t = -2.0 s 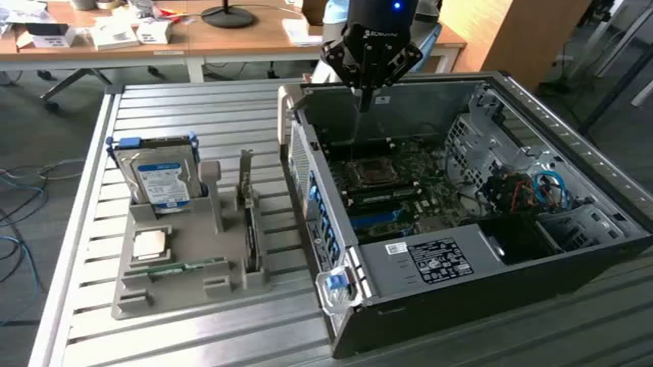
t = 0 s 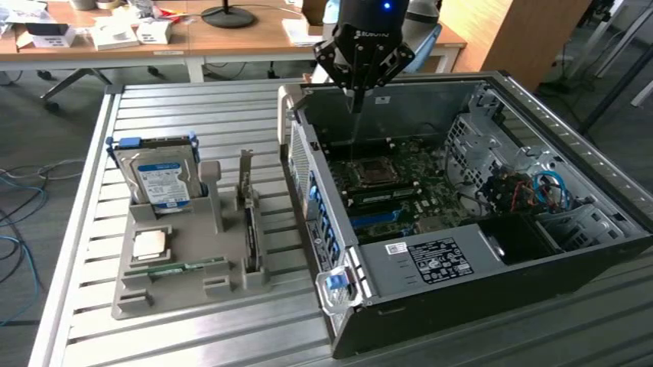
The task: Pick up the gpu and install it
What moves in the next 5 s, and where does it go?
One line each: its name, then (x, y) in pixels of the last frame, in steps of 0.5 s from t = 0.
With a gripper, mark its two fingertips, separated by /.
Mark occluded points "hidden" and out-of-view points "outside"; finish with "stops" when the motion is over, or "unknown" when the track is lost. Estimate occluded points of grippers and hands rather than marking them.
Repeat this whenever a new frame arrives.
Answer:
gripper: (354, 108)/(353, 108) (349, 109)/(349, 109) (345, 109)/(345, 109) (341, 110)/(341, 110) (338, 110)/(338, 110) (336, 111)/(335, 111) (334, 111)/(333, 111) (331, 111)/(331, 111) (327, 112)/(326, 112) (322, 112)/(322, 112) (318, 113)/(318, 113)

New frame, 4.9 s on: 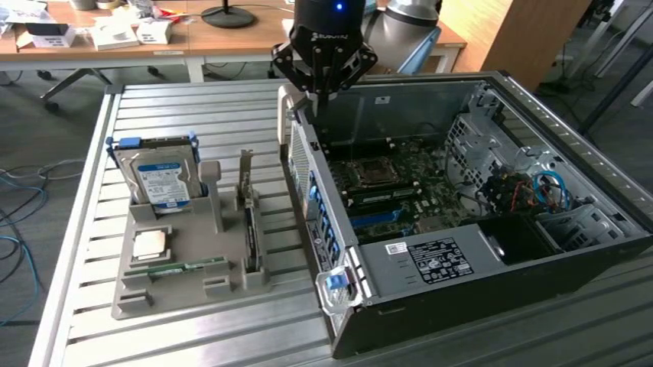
gripper: (319, 113)/(319, 113) (316, 113)/(315, 113) (312, 114)/(312, 114) (309, 114)/(308, 114) (305, 115)/(304, 115) (301, 115)/(300, 115) (295, 116)/(295, 116) (289, 117)/(289, 117) (283, 117)/(283, 117) (277, 118)/(277, 118) (271, 119)/(270, 119)

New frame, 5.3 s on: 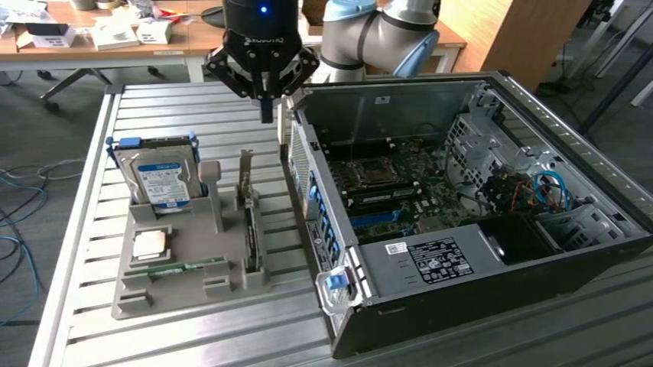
gripper: (267, 120)/(266, 120) (260, 121)/(259, 121) (254, 122)/(253, 122) (250, 122)/(249, 122) (249, 122)/(248, 122) (249, 122)/(248, 122) (249, 123)/(248, 123) (249, 124)/(249, 125) stops

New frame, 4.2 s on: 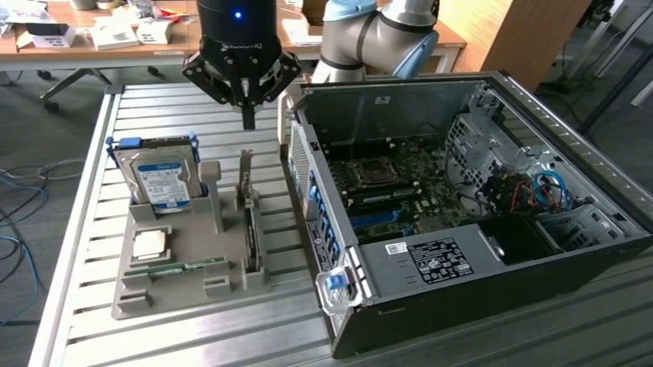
gripper: (250, 127)/(249, 127) (250, 128)/(249, 128) (250, 130)/(250, 130) (251, 134)/(251, 134) (252, 138)/(251, 138) (253, 142)/(252, 142) (254, 145)/(253, 145) (249, 146)/(249, 146) (248, 148)/(247, 148) stops

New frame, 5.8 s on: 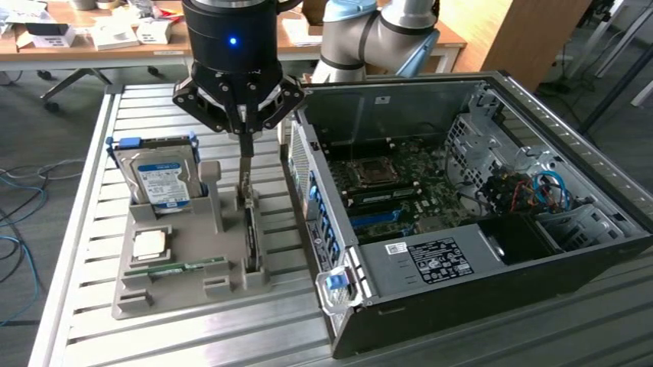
gripper: (248, 153)/(248, 153) (250, 153)/(246, 154) (258, 153)/(238, 154) (259, 154)/(237, 156) (259, 160)/(238, 161) (260, 165)/(238, 166) (260, 170)/(239, 172) (260, 174)/(239, 175) stops

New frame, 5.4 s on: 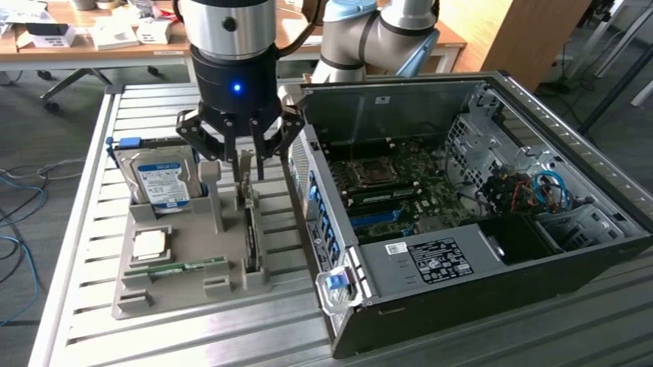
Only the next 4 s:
gripper: (260, 176)/(240, 178) (261, 177)/(240, 179) (261, 181)/(240, 183) (261, 186)/(241, 188) (261, 190)/(242, 192) (262, 193)/(242, 195) (263, 193)/(240, 195) (266, 193)/(237, 196) (266, 197)/(238, 200)

